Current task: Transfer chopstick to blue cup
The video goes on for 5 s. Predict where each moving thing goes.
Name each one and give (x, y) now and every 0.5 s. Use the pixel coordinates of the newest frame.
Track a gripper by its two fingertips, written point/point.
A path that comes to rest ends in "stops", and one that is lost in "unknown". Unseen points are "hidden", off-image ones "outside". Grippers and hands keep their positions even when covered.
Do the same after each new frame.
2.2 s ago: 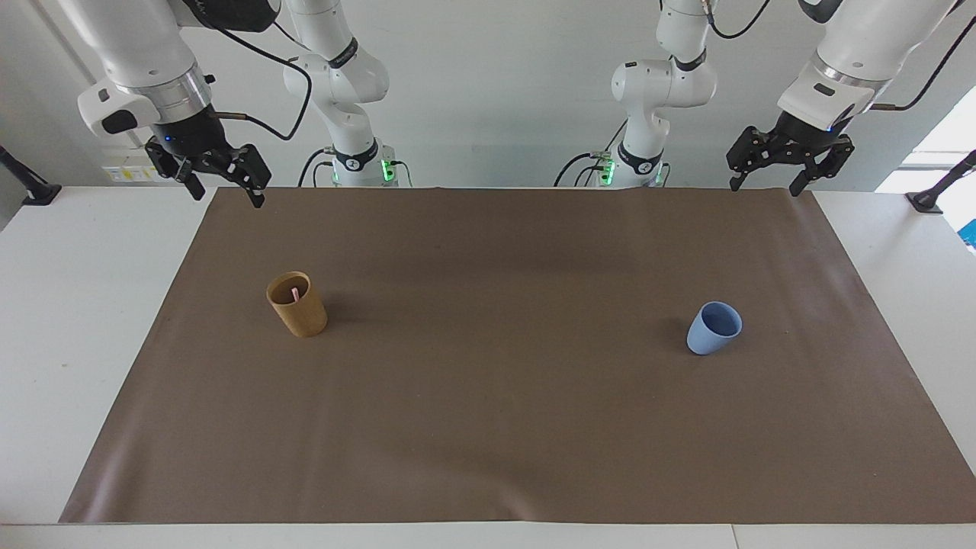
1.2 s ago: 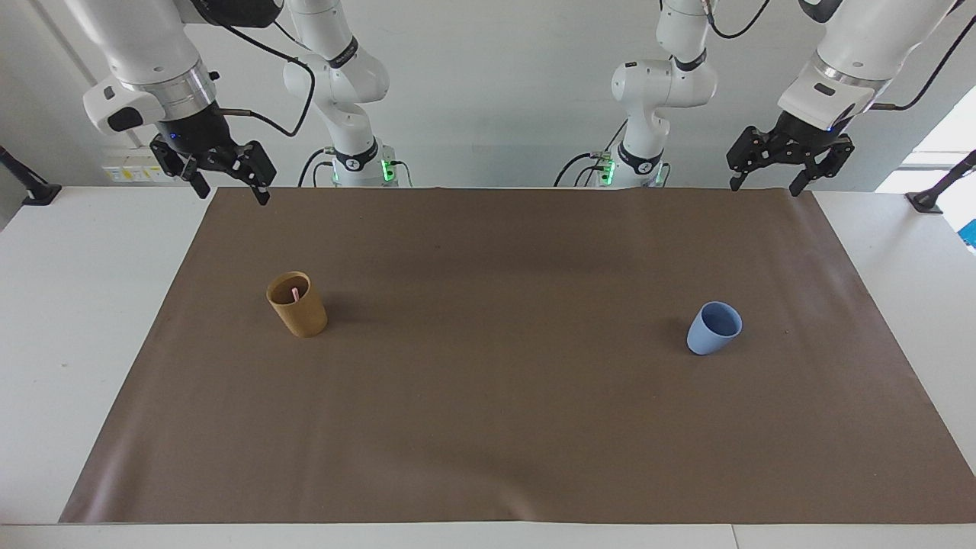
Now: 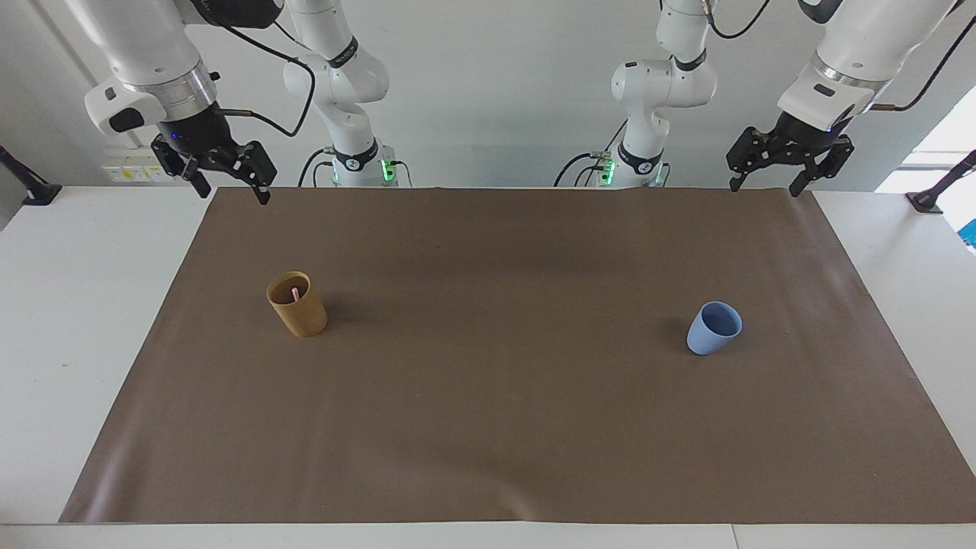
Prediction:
blue cup: (714, 328) (714, 328) (714, 328) (714, 328) (714, 328) (714, 328) (714, 328) (712, 324) (643, 309) (550, 291) (502, 276)
robot's left gripper: (738, 187)/(794, 191) (740, 200)/(796, 204) (743, 256)/(794, 257) (735, 299)/(782, 299) (735, 325)/(780, 326) (721, 326)/(764, 328) (727, 332)/(743, 333) (733, 331)/(735, 331) (670, 319)/(672, 319) (562, 291)/(564, 291) (517, 280)/(519, 279)

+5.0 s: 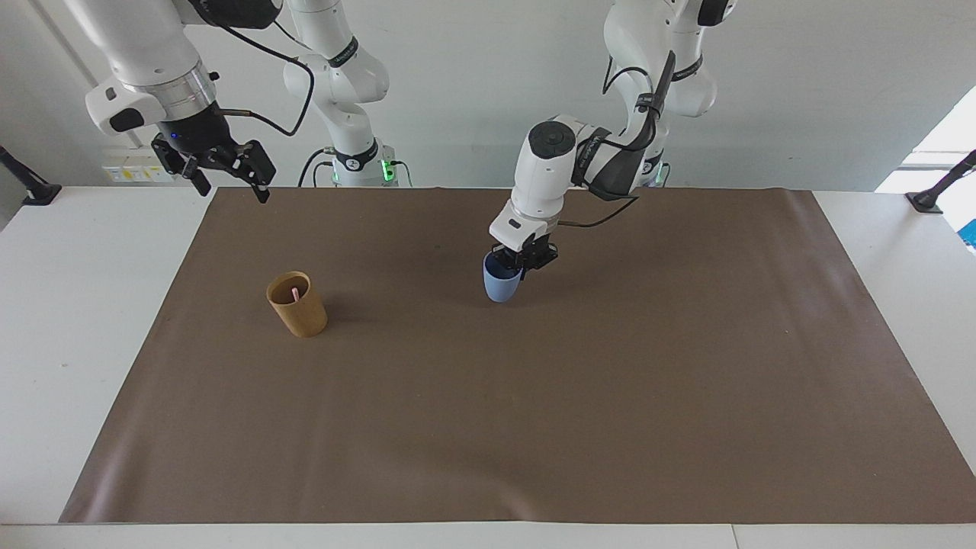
robot's left gripper: (517, 280)/(519, 279) (509, 288)/(513, 288) (498, 274)/(536, 274) (579, 248)/(625, 249) (665, 235)/(715, 239) (730, 203)/(785, 208) (749, 192)/(804, 194) stops
robot's right gripper: (208, 192)/(263, 199) (208, 193)/(263, 199) (209, 193)/(264, 199) (210, 192)/(265, 198) (214, 192)/(268, 198) (226, 184)/(279, 190) (233, 184)/(284, 190) (233, 184)/(284, 190) (233, 184)/(284, 190) (226, 196)/(280, 199) (250, 273)/(303, 255)

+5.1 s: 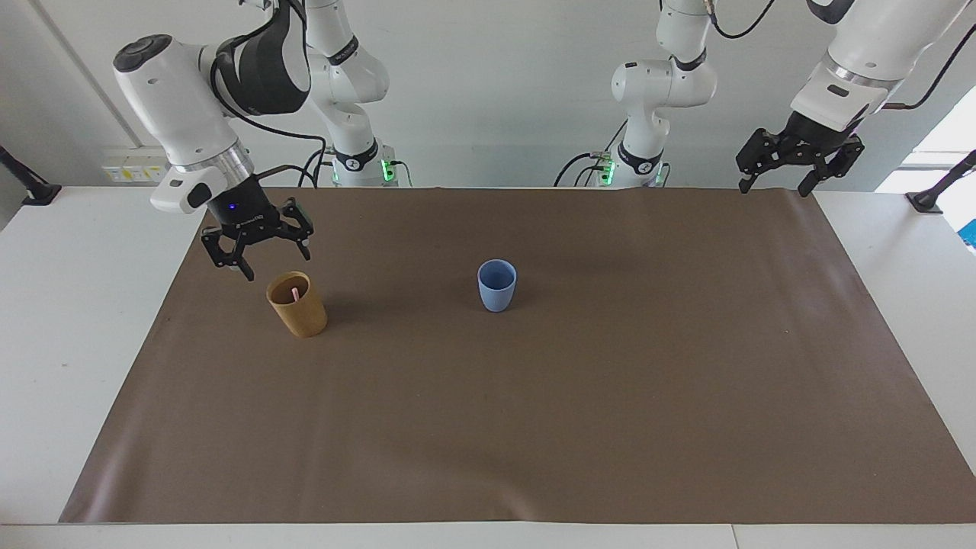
pink chopstick: (300, 303) (300, 303) (300, 304) (298, 303) (295, 287) (311, 244) (423, 227) (489, 247) (508, 268) (503, 283) (500, 288)
robot's right gripper: (255, 278)/(307, 259) (275, 308)/(318, 280) (285, 310)/(311, 293) (296, 304)/(300, 302) (289, 292)/(293, 289) (301, 242)/(305, 239) (432, 223)/(436, 221) (516, 246)/(520, 244) (522, 262)/(526, 261) (518, 286)/(522, 284) (503, 291)/(530, 278)

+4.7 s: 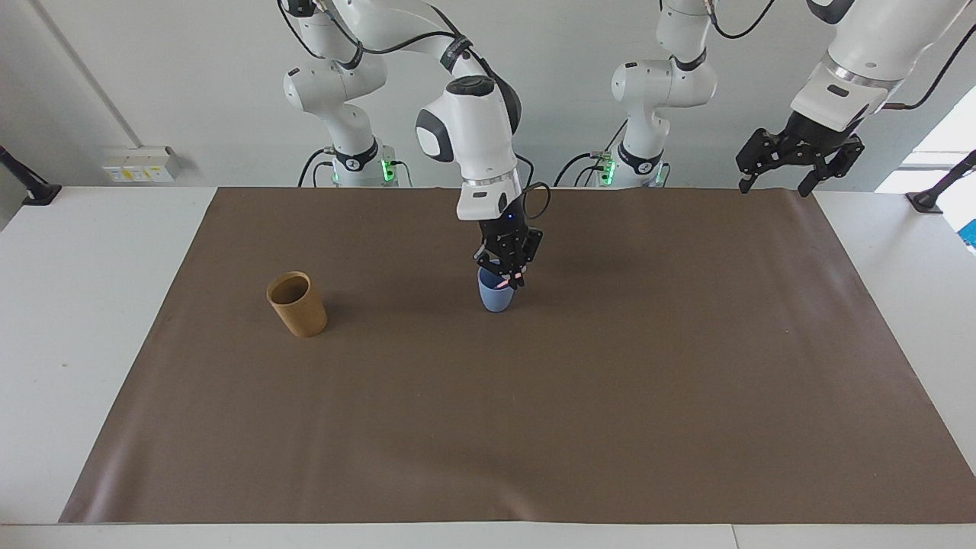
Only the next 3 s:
robot's right gripper: (515, 288)/(520, 286) (492, 290)/(531, 272) (418, 266)/(473, 256) (321, 227)/(380, 229) (263, 183)/(318, 190) (226, 180)/(278, 190) (213, 191)/(266, 199)

